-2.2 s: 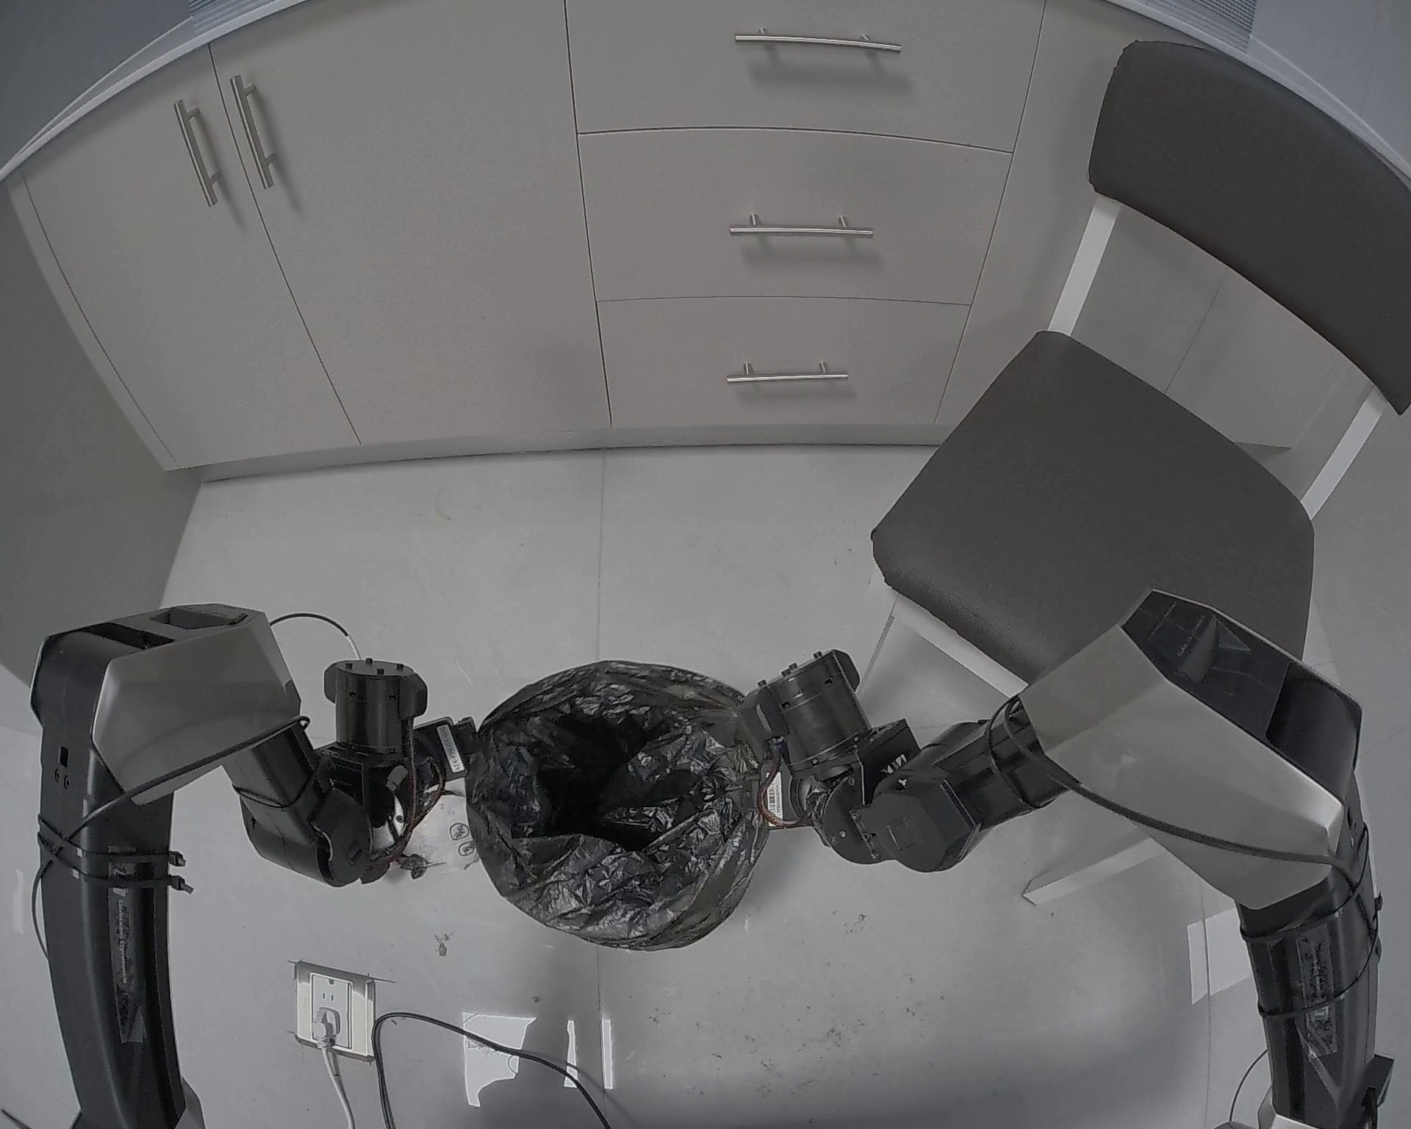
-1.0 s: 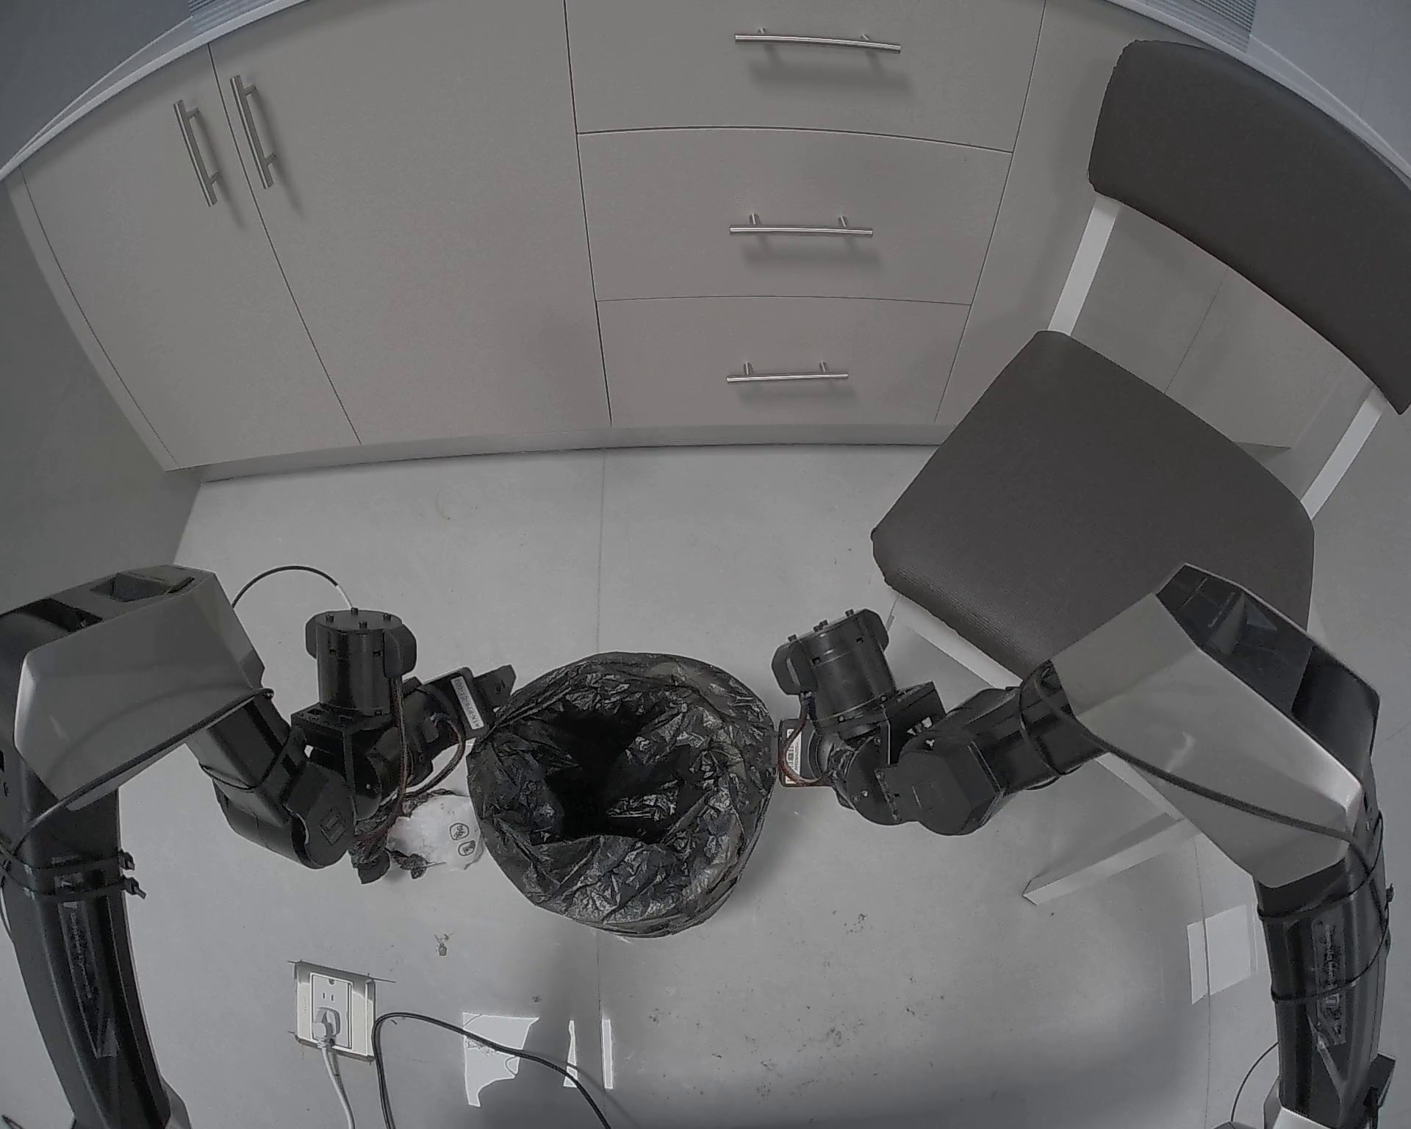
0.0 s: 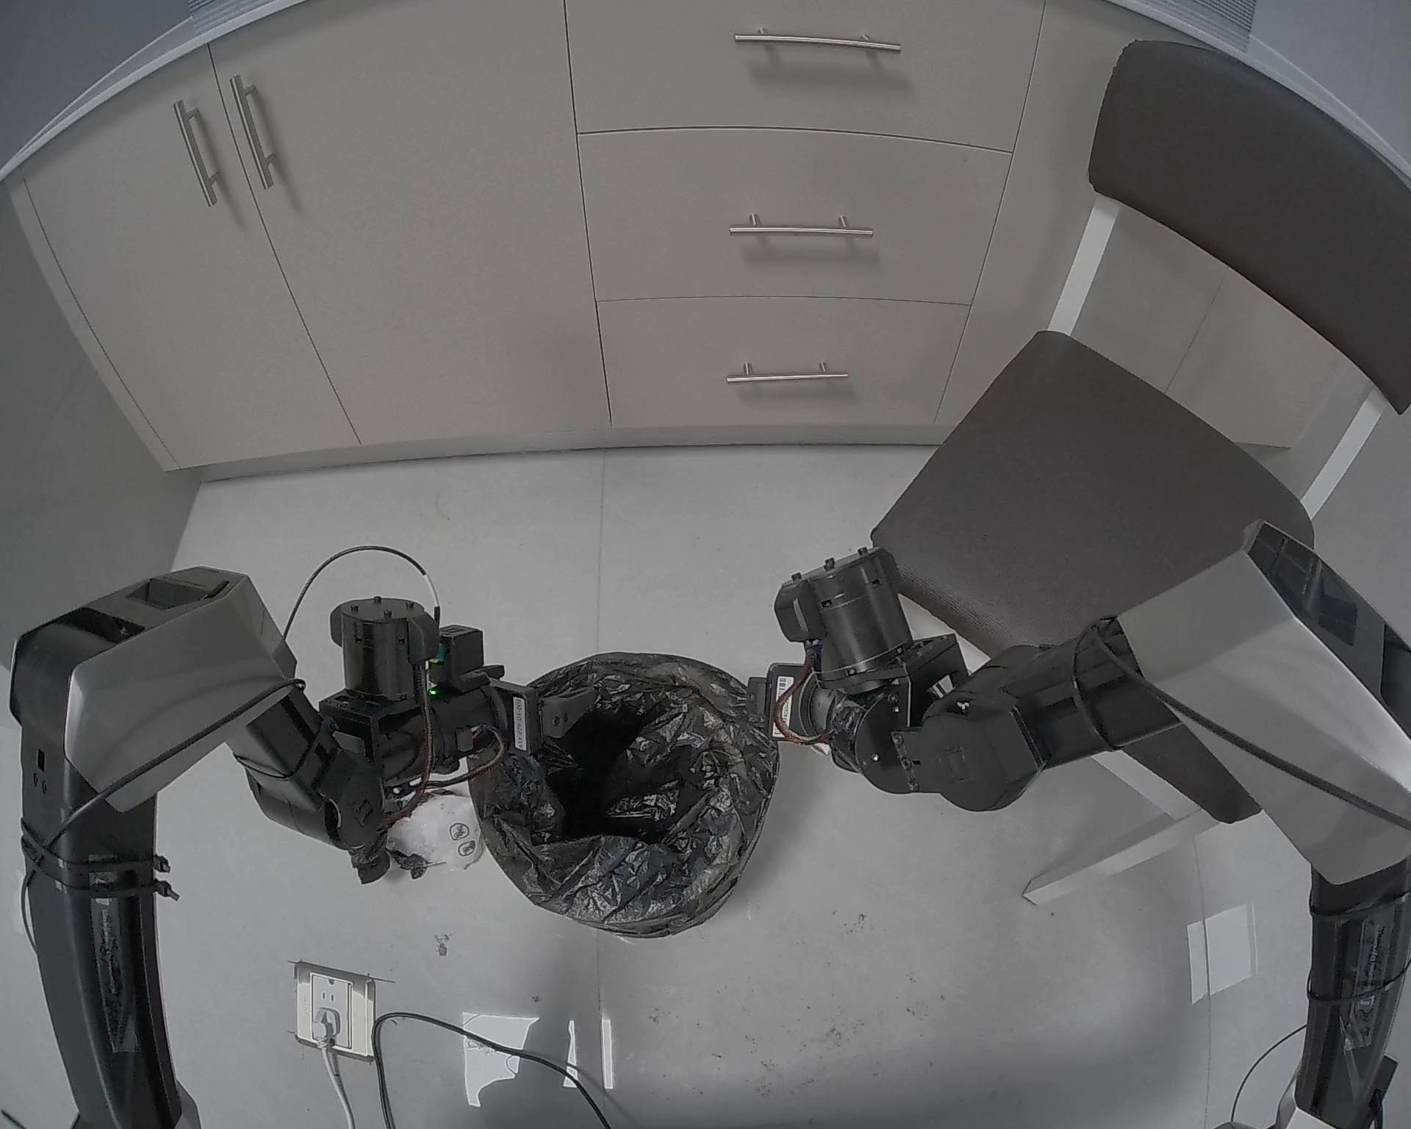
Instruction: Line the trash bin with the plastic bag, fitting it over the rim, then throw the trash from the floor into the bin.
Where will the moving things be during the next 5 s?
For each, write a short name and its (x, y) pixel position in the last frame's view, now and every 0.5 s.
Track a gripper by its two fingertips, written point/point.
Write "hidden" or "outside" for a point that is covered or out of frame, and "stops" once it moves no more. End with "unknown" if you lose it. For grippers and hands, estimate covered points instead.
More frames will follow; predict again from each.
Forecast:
robot's left gripper: (503, 671)/(589, 691) (495, 653)/(580, 665) (473, 630)/(557, 632) (472, 626)/(555, 619) (503, 643)/(589, 645) (515, 659)/(601, 673) (510, 637)/(596, 646) (486, 634)/(570, 638) (464, 644)/(545, 639) (447, 667)/(525, 655) (408, 647)/(485, 627)

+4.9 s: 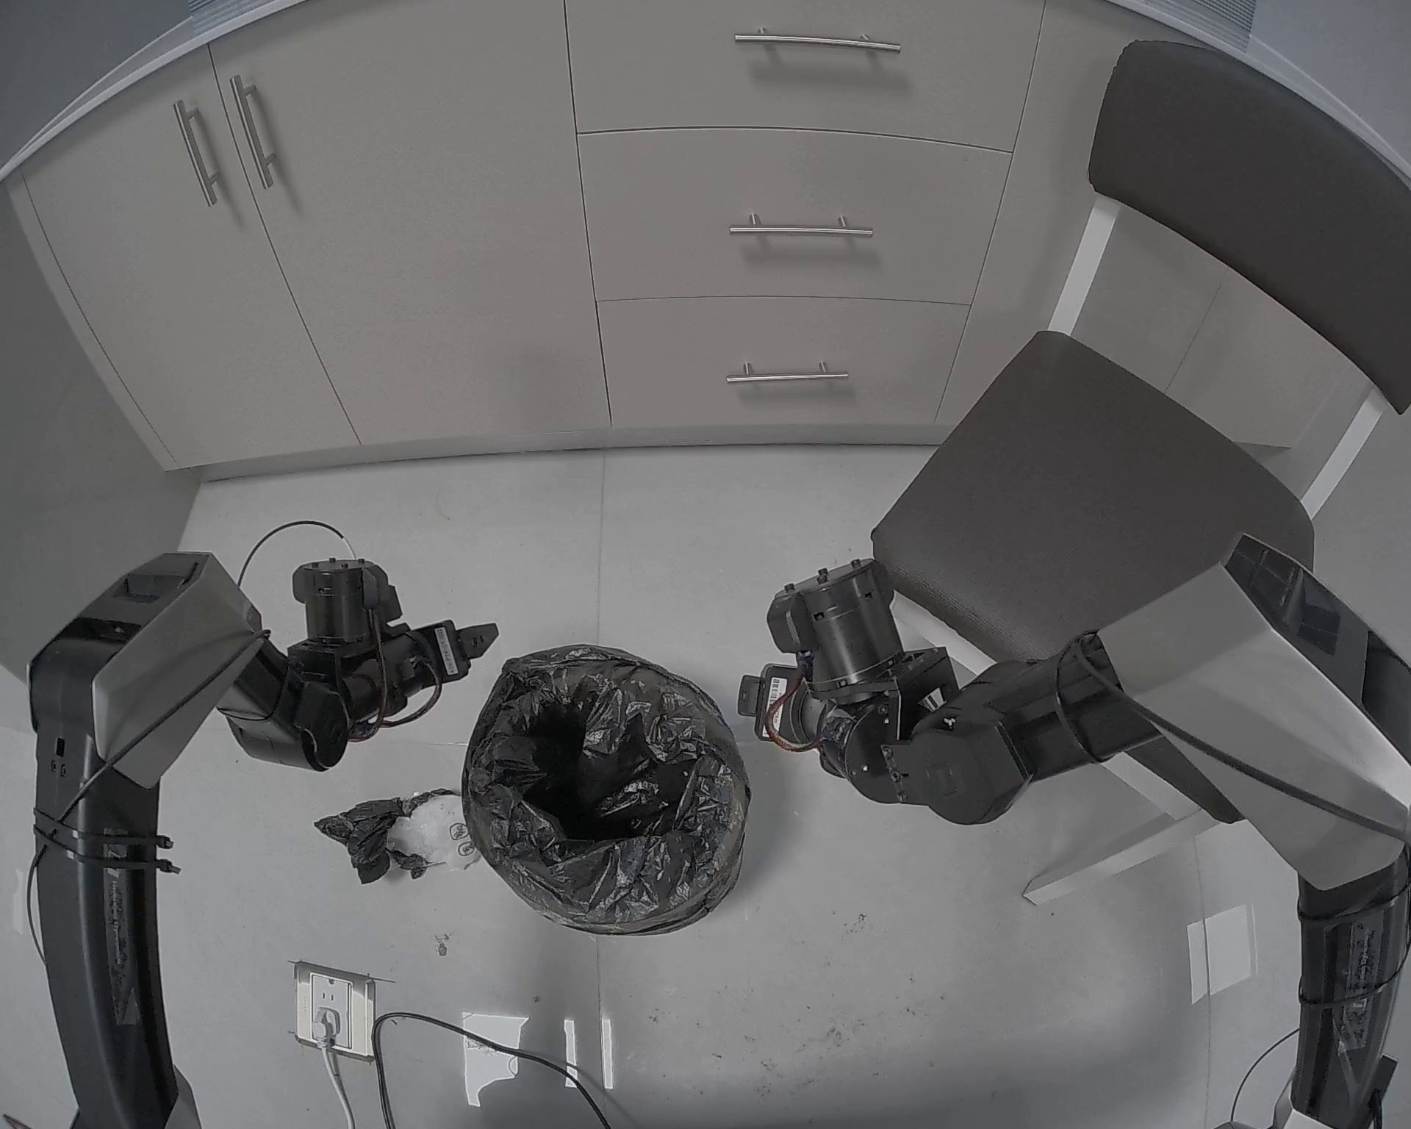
robot's left gripper: (413, 647)/(491, 627) (451, 677)/(533, 663) (485, 751)/(568, 752) (485, 756)/(568, 758) (484, 754)/(568, 755) (487, 750)/(570, 751) (486, 745)/(569, 743) (469, 712)/(552, 700) (417, 662)/(500, 643) (320, 603)/(396, 570) (315, 614)/(387, 589)
robot's right gripper: (753, 677)/(868, 690) (741, 691)/(856, 701) (729, 714)/(844, 721) (669, 814)/(785, 805) (644, 843)/(757, 830) (632, 857)/(739, 841) (647, 869)/(753, 852) (611, 807)/(729, 803) (671, 668)/(797, 696) (840, 483)/(942, 547) (901, 431)/(994, 506)

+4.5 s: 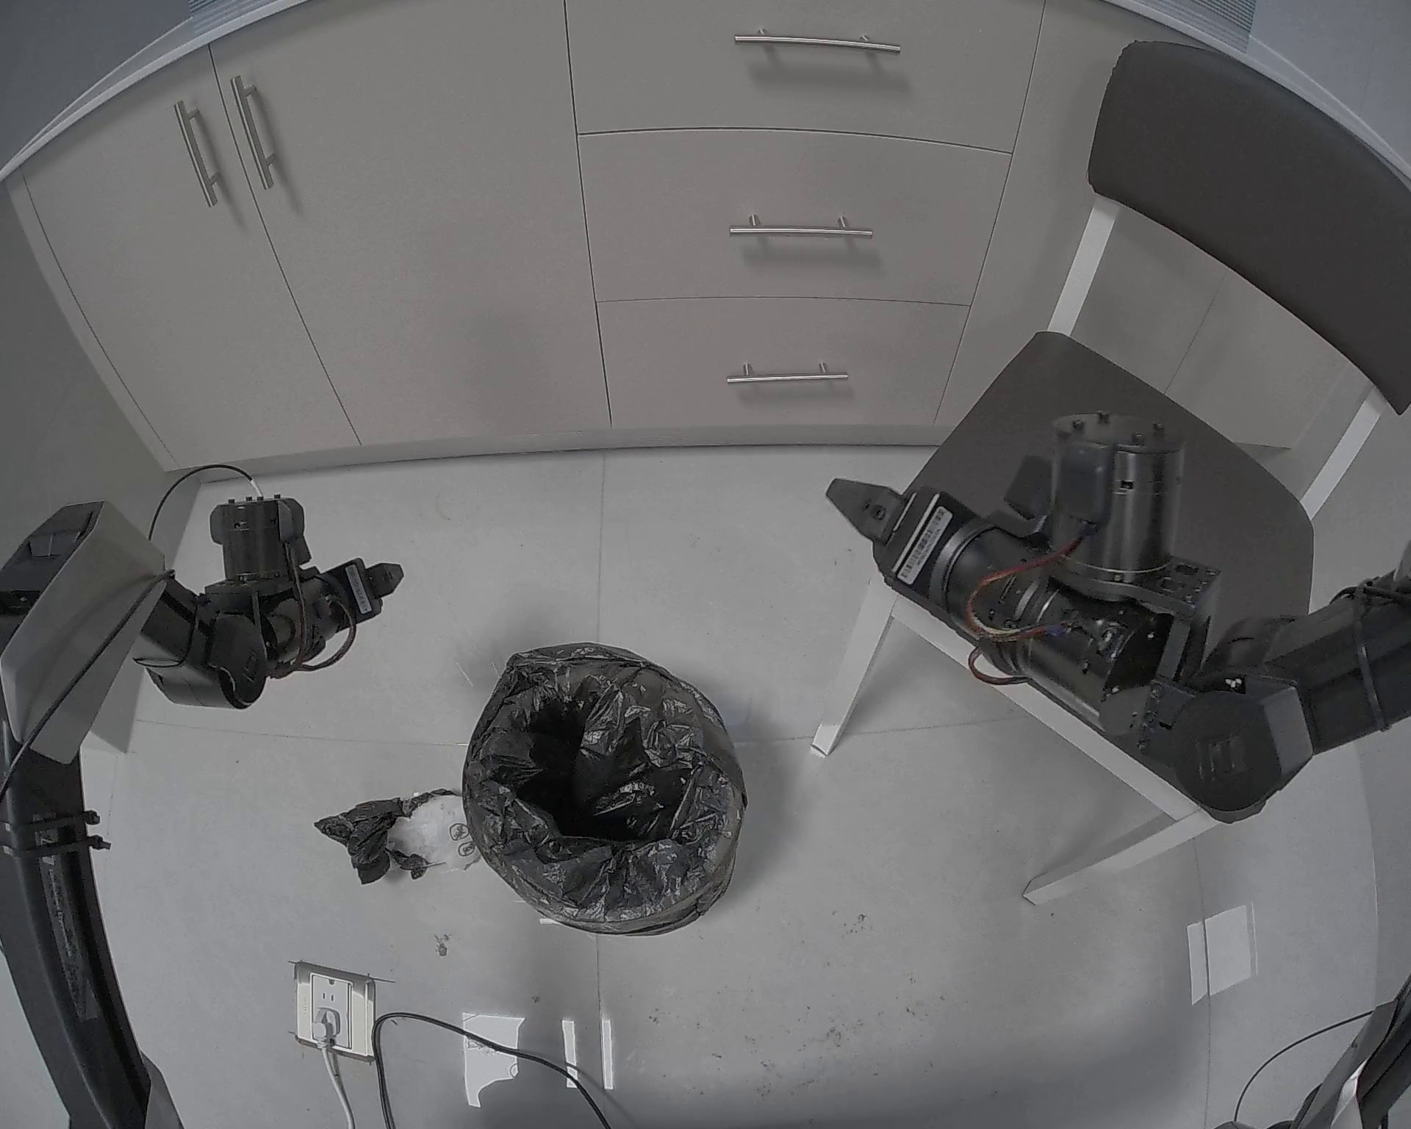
crumpled black and white plastic trash: (410, 834) (410, 834) (410, 834) (411, 861) (412, 930) (419, 970) stops
robot's left gripper: (320, 603)/(396, 570) (315, 614)/(387, 589) (350, 658)/(422, 664) (389, 751)/(456, 770) (413, 872)/(477, 894) (416, 925)/(481, 944) (405, 879)/(467, 903) (404, 897)/(456, 927) (435, 892)/(467, 940) (451, 925)/(475, 976) (459, 945)/(481, 996)
robot's right gripper: (840, 483)/(942, 547) (901, 431)/(994, 506) (906, 433)/(996, 507) (906, 444)/(994, 516) (903, 451)/(991, 522) (901, 456)/(989, 526) (899, 459)/(987, 529) stops

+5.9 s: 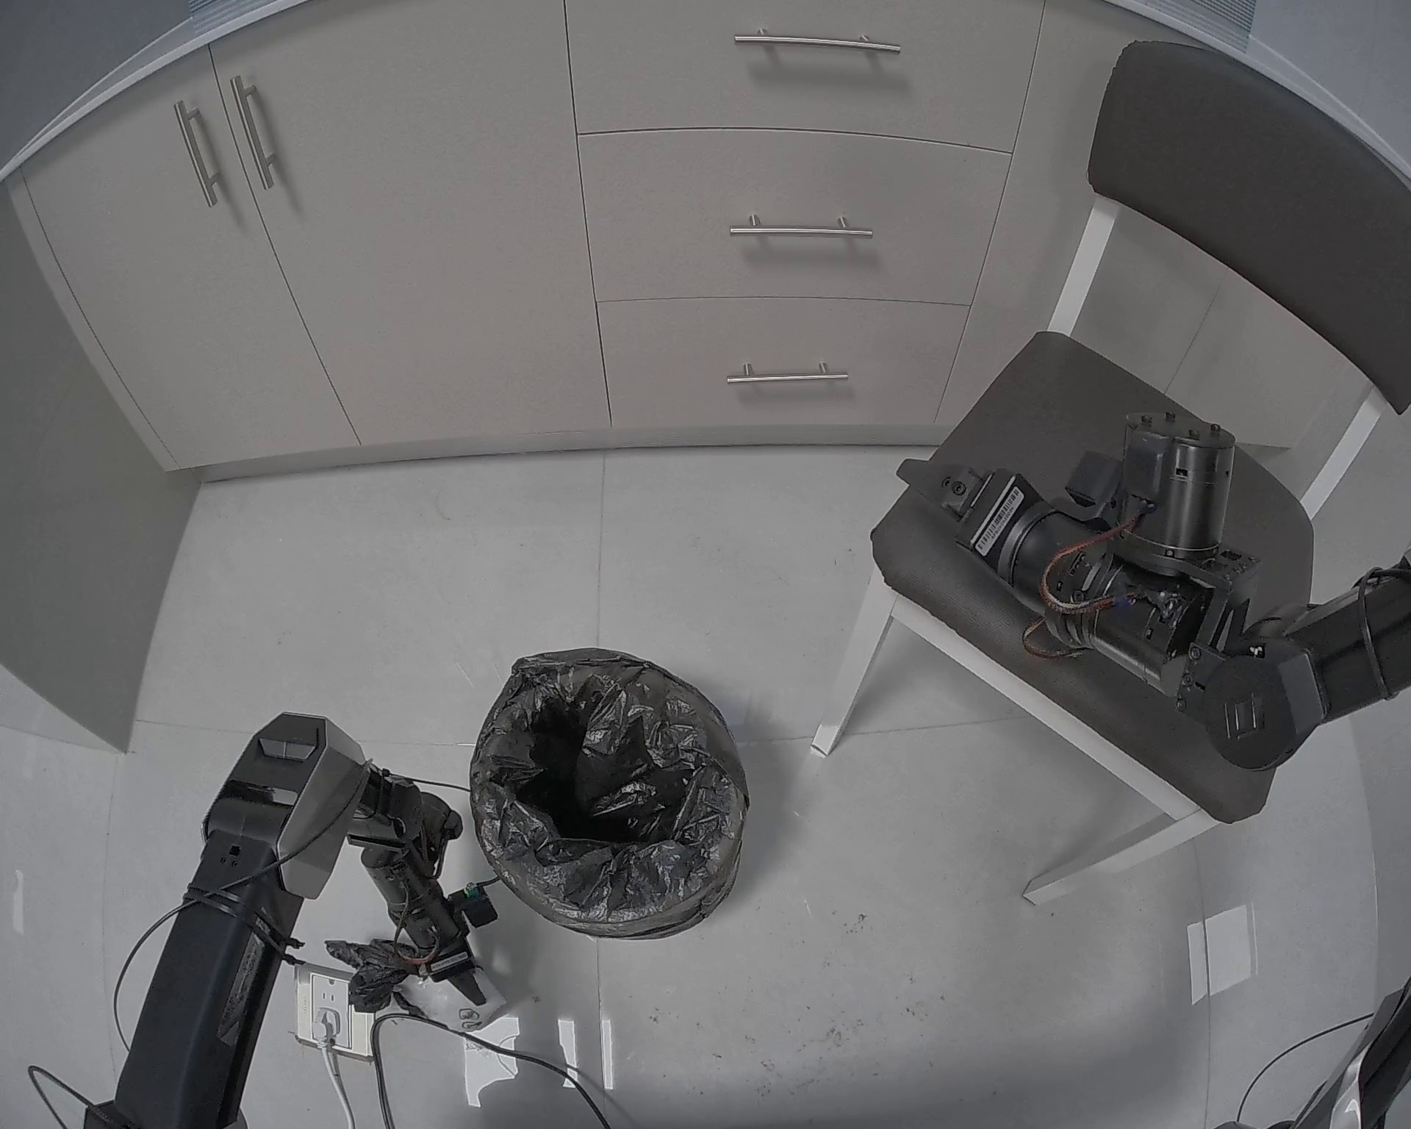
robot's left gripper: (472, 969)/(484, 999) (478, 983)/(479, 986) (449, 955)/(451, 958) (437, 920)/(440, 921) (423, 906)/(426, 906) (410, 904)/(414, 905) (407, 894)/(418, 895) (385, 896)/(456, 900) (396, 906)/(469, 910) (399, 919)/(472, 928) (414, 936)/(486, 949)

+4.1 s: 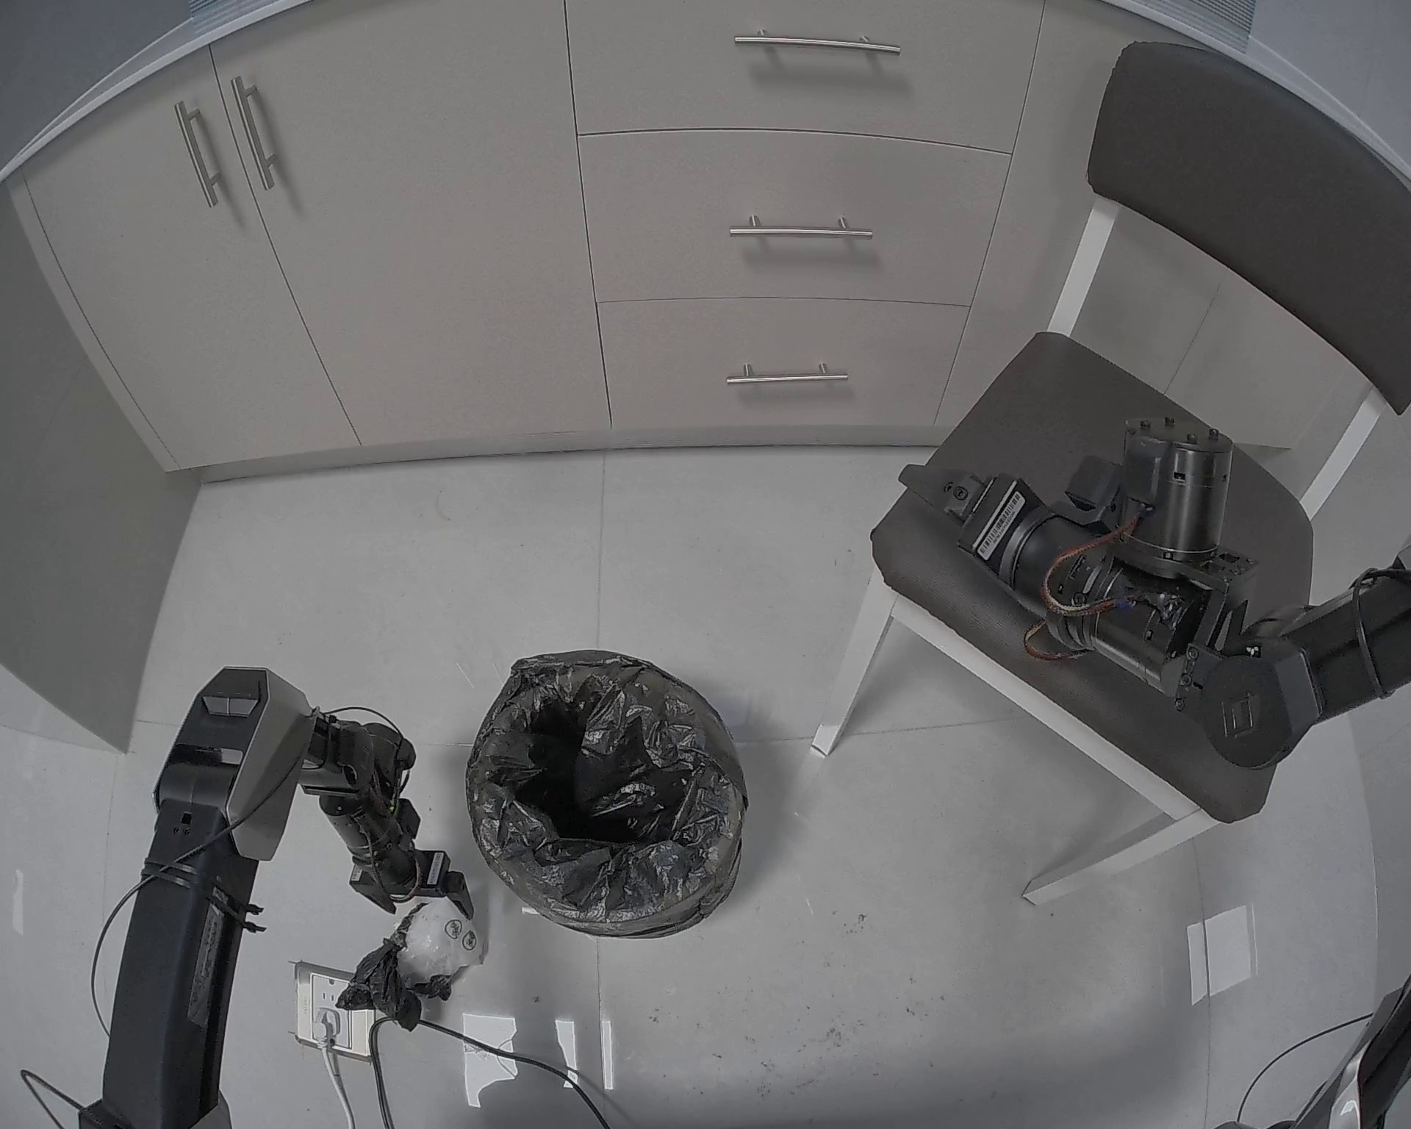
crumpled black and white plastic trash: (417, 957) (419, 968) (421, 976) (419, 971) (375, 937) (318, 860) (289, 759) (337, 659) (419, 661) (478, 687) (537, 713)
robot's left gripper: (396, 909)/(469, 912) (402, 925)/(475, 935) (414, 937)/(486, 951) (443, 943)/(450, 945) (409, 908)/(415, 909) (342, 824)/(349, 825) (308, 719)/(315, 720) (363, 611)/(371, 611) (448, 603)/(459, 603) (572, 620)/(584, 620) (600, 659)/(612, 660)
robot's right gripper: (914, 474)/(991, 544) (914, 478)/(991, 547) (916, 479)/(992, 549) (917, 478)/(993, 548) (926, 468)/(1001, 539) (954, 431)/(1026, 508) (991, 377)/(1057, 464) (1009, 360)/(1072, 451) stops

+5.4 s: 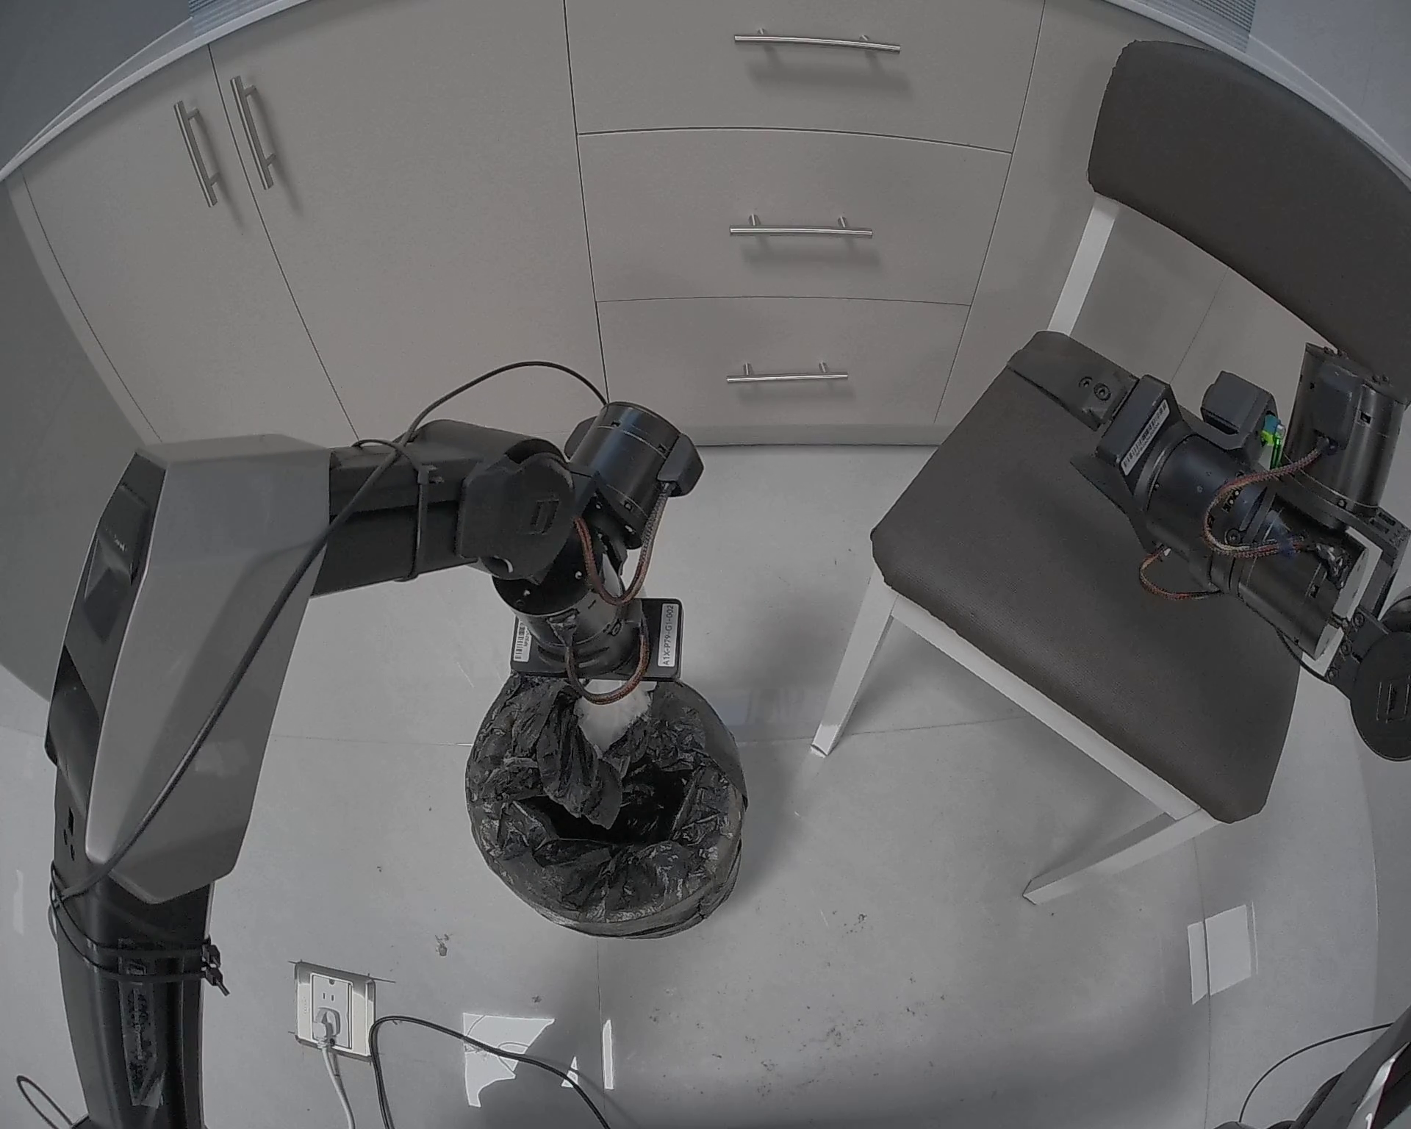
crumpled black and white plastic trash: (584, 734) (593, 754) (603, 773) (606, 781) (606, 781) (608, 785) (617, 798) (624, 807) stops
robot's left gripper: (615, 669)/(627, 669) (563, 676)/(678, 680) (560, 675)/(685, 680) (619, 676)/(626, 676) (600, 705)/(606, 705) (615, 721)/(620, 720) (617, 748)/(622, 748) (609, 793)/(614, 793) (585, 811)/(590, 811) (609, 748)/(614, 748) (622, 743)/(627, 742)
robot's right gripper: (1019, 357)/(1079, 449) (1018, 356)/(1079, 449) (1019, 356)/(1079, 448) (1018, 357)/(1078, 449) (1016, 359)/(1077, 451) (1023, 349)/(1081, 442) (1027, 345)/(1083, 437) (1031, 347)/(1087, 438) (1026, 353)/(1083, 443) (1028, 351)/(1084, 441) (1038, 326)/(1090, 419)

